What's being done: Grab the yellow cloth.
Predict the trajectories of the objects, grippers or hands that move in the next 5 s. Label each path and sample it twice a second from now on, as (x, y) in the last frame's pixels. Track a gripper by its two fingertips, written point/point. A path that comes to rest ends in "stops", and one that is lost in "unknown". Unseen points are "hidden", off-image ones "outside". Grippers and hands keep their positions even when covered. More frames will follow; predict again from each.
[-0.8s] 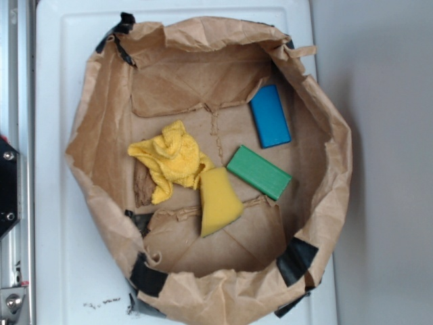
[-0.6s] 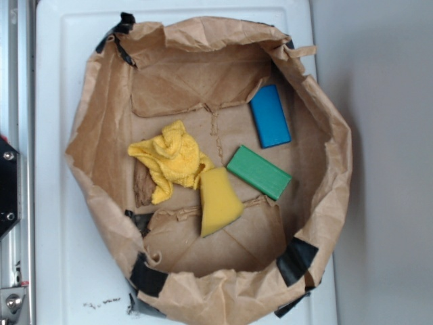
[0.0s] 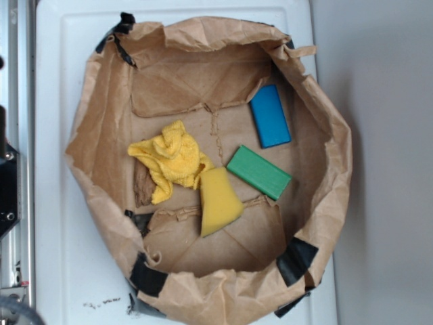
yellow cloth: (171, 160) (171, 160) hidden hidden (171, 160) (169, 160) (165, 156) (156, 158) hidden hidden (154, 159)
yellow sponge: (219, 201) (219, 201) (219, 201) (219, 201) (219, 201) (218, 201) (237, 187) (242, 184) stops
green block: (259, 172) (259, 172) (259, 172) (259, 172) (259, 172) (259, 172) (271, 171) stops
black robot gripper: outside (98, 112)/(101, 235) (130, 112)/(132, 227) (167, 113)/(169, 219) (204, 115)/(208, 202) (198, 124)/(197, 188) (203, 137)/(190, 183) (201, 141)/(189, 186) (204, 133)/(198, 193) (212, 117)/(202, 193) (216, 107)/(201, 189)

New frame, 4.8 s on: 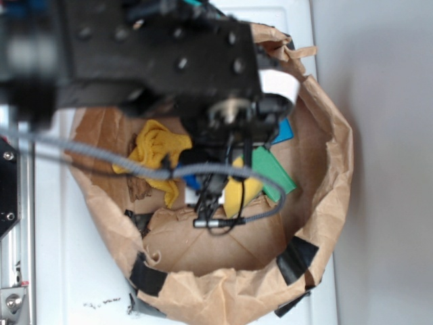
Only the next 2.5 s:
yellow cloth: (154, 159) (153, 160) (149, 159) (142, 159) (135, 158) (130, 157)
yellow sponge: (240, 185) (239, 184) (238, 182) (236, 179) (234, 176) (232, 174)
black robot gripper: (218, 105)/(203, 190) (213, 111)/(197, 188) (207, 116)/(191, 187) (202, 120)/(184, 185) (196, 123)/(177, 182) (191, 125)/(172, 181)

